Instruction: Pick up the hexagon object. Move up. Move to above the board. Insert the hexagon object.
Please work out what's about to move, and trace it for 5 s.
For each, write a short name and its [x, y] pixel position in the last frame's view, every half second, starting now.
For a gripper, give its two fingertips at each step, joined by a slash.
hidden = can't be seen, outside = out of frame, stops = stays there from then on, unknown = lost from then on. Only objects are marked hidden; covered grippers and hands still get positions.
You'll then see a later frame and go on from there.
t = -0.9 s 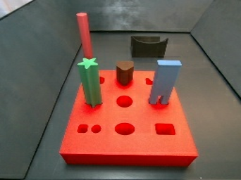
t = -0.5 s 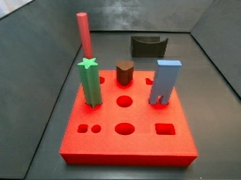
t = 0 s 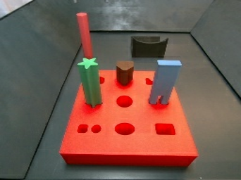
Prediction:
red hexagonal peg: [85, 36] [85, 36] [85, 36] [83, 37] [83, 37] [82, 34] [81, 23] [81, 12] [79, 2] [77, 0] [90, 0]
gripper: [106, 2]/[80, 3] [96, 11]/[69, 12] [95, 22]/[69, 23] [88, 25]/[77, 25] [88, 25]/[77, 26] [88, 25]/[76, 26] [85, 11]/[73, 12] outside outside outside outside

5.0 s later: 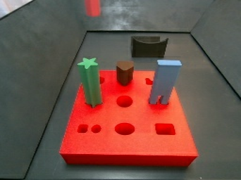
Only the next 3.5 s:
red hexagonal peg: [90, 0] [117, 0] [117, 0] [104, 13] [97, 36] [91, 48] [92, 50] [93, 52]
gripper: outside outside outside outside [107, 20]/[88, 19] [101, 35]/[83, 34] [102, 36]/[84, 35] [104, 38]/[87, 37]

